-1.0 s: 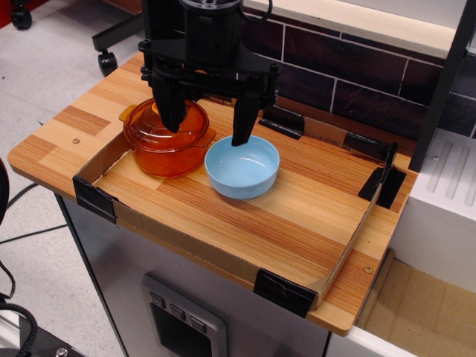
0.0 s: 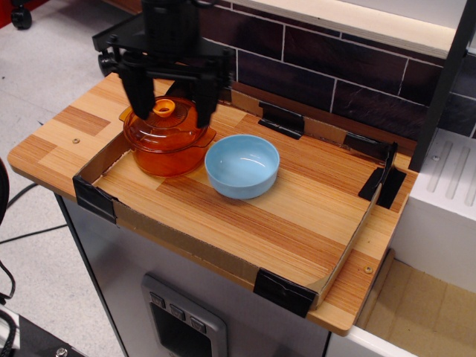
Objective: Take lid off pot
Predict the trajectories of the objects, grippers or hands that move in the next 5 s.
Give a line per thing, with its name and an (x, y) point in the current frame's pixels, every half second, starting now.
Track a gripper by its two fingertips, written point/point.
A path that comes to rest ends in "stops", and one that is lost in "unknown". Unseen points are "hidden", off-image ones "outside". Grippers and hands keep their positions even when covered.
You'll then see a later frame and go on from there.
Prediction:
orange transparent pot lid: (166, 123) (166, 123) (166, 123) (166, 123) (167, 123) (158, 90) (186, 89) (241, 162) (272, 208) (278, 232) (280, 241)
black robot gripper: (144, 119)/(202, 127) (126, 110)/(179, 118) (130, 115)/(180, 123) (142, 118)/(177, 123) (150, 119)/(173, 123) (140, 86)/(168, 88) (168, 79)/(202, 84) (221, 153)/(257, 160) (255, 202)/(288, 210) (263, 227)/(294, 236) (243, 239)/(302, 258)

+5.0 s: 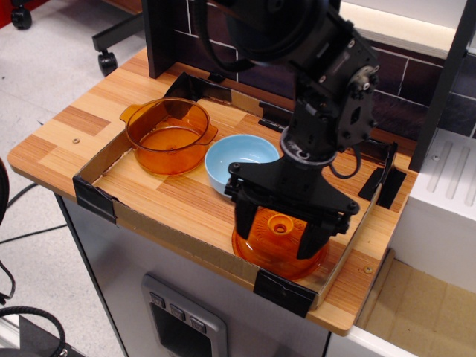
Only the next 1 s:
black robot gripper: (243, 239)/(302, 258) (230, 177)/(296, 193) (221, 84)/(294, 94)

